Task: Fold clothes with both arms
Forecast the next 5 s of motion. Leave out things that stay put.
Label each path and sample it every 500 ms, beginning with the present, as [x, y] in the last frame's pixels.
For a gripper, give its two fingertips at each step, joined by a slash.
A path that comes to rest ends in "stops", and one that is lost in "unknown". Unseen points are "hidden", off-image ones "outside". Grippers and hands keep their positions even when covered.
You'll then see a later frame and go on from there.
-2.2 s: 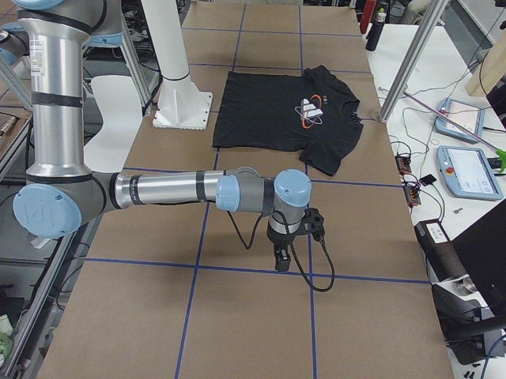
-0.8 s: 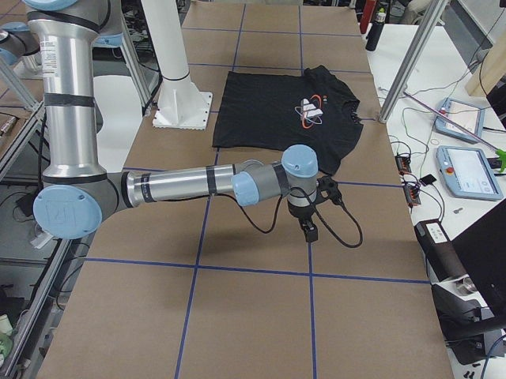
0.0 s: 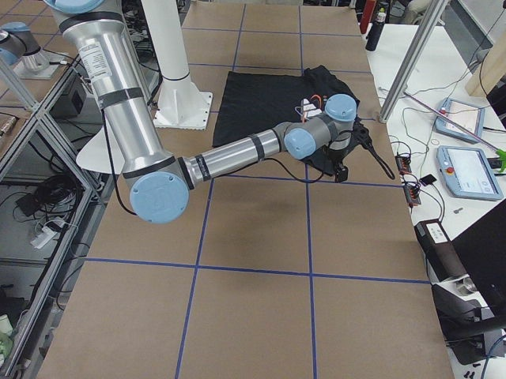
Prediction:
robot's left gripper: outside [322, 6]/[315, 11] [321, 10]/[315, 15] stops
robot's right gripper: [327, 161]/[337, 180] [340, 143]/[347, 161] [337, 153]/[342, 170] [327, 162]/[332, 178] [328, 164]/[332, 177] [329, 169]/[332, 178] [330, 170]/[332, 176] [331, 171]/[332, 175] [331, 173]/[332, 173] [334, 162]/[334, 162] [331, 138]/[331, 139]

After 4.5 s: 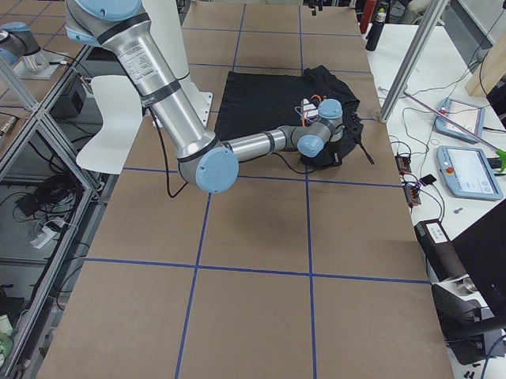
robot's left gripper: [320, 12]/[314, 16] [320, 12]/[314, 16] [320, 12]/[314, 16] [320, 12]/[314, 16] [320, 12]/[314, 16] [319, 13]/[314, 17] [318, 23]/[317, 29] [317, 41]/[319, 46] [318, 56]/[320, 63] [320, 58]/[318, 67] [321, 61]/[321, 68]
robot's right gripper: [335, 161]/[335, 161] [330, 137]/[330, 137] [323, 124]/[323, 124] [322, 119]/[322, 119] [324, 118]/[324, 119] [324, 116]/[324, 118] [324, 110]/[325, 120] [325, 117]/[329, 130] [326, 124]/[330, 138] stops

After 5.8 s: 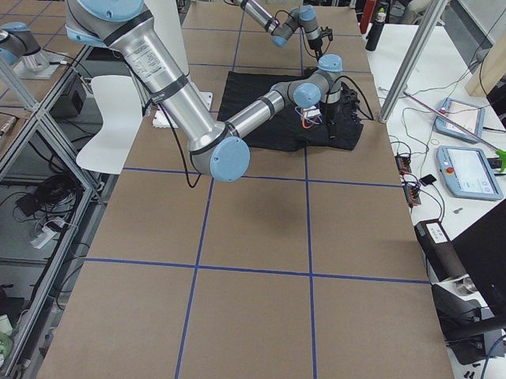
robot's left gripper: [322, 65]/[322, 68] [322, 65]/[322, 68] [321, 66]/[321, 67] [322, 66]/[322, 66] [324, 64]/[324, 64] [324, 72]/[324, 72] [326, 85]/[326, 85] [326, 90]/[327, 90] [323, 87]/[327, 90] [305, 66]/[308, 71] [283, 60]/[284, 65]
robot's right gripper: [326, 125]/[331, 139] [326, 126]/[331, 140] [326, 126]/[331, 140] [326, 126]/[331, 140] [326, 124]/[330, 138] [326, 123]/[330, 137] [326, 122]/[330, 136] [326, 122]/[330, 136] [326, 122]/[330, 136] [313, 118]/[317, 133] [276, 114]/[278, 129]

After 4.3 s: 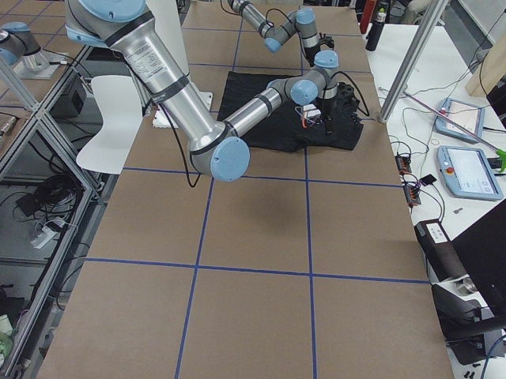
robot's left gripper: [316, 77]/[320, 82] [295, 59]/[297, 65] [270, 63]/[270, 68] [243, 68]/[242, 74] [231, 70]/[230, 78] [230, 70]/[229, 77] [230, 71]/[228, 77] [229, 74]/[229, 74] stops
robot's right gripper: [323, 120]/[327, 135] [297, 116]/[299, 131] [256, 114]/[256, 129] [228, 121]/[227, 135] [222, 123]/[221, 137] [222, 123]/[220, 137] [222, 123]/[221, 137] [222, 124]/[221, 137] [218, 130]/[216, 143] [217, 138]/[215, 152] [217, 140]/[216, 150]

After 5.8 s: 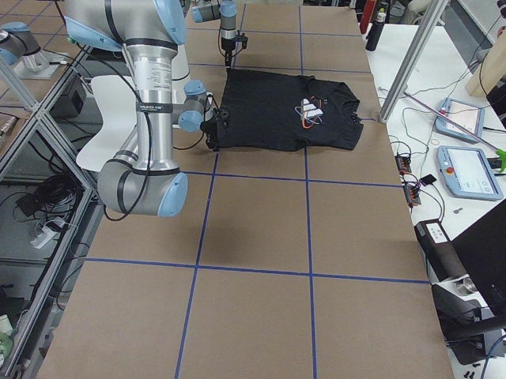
black printed t-shirt: [285, 111] [285, 111] [285, 111] [285, 111] [283, 110] [278, 108] [267, 106] [254, 104] [259, 106] [267, 108] [275, 110]
robot's left gripper: [228, 72]/[228, 72] [228, 71]/[228, 72] [228, 71]/[228, 71] [228, 71]/[228, 71] [228, 70]/[228, 71] [220, 60]/[220, 60] [210, 41]/[210, 41] [207, 33]/[207, 33] [235, 49]/[235, 49] [257, 43]/[257, 44] [270, 46]/[271, 47]
robot's right gripper: [217, 142]/[216, 151] [216, 144]/[216, 150] [217, 145]/[216, 149] [216, 145]/[215, 148] [216, 145]/[216, 145] [217, 130]/[217, 130] [194, 103]/[194, 103] [188, 101]/[188, 101] [221, 116]/[221, 117] [244, 116]/[244, 116] [261, 118]/[261, 118]

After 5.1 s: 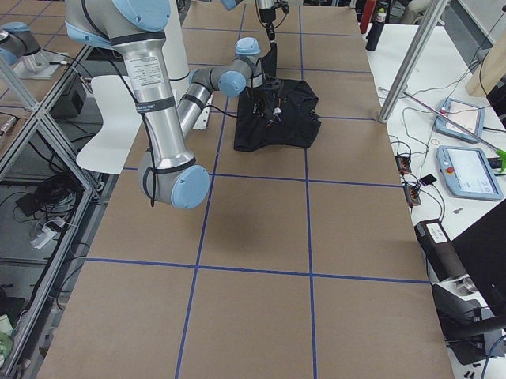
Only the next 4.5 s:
robot's left gripper: [273, 47]/[273, 47] [286, 46]/[286, 46] [296, 55]/[297, 56] [300, 64]/[300, 64] [299, 68]/[299, 69] [300, 68]/[300, 68] [301, 64]/[301, 68] [291, 53]/[289, 62] [279, 54]/[276, 61] [269, 61]/[264, 67]
robot's right gripper: [264, 118]/[264, 118] [278, 122]/[278, 123] [285, 131]/[285, 132] [291, 141]/[291, 141] [293, 143]/[293, 143] [296, 142]/[296, 142] [298, 140]/[298, 141] [296, 126]/[294, 137] [290, 120]/[288, 135] [290, 120]/[288, 135]

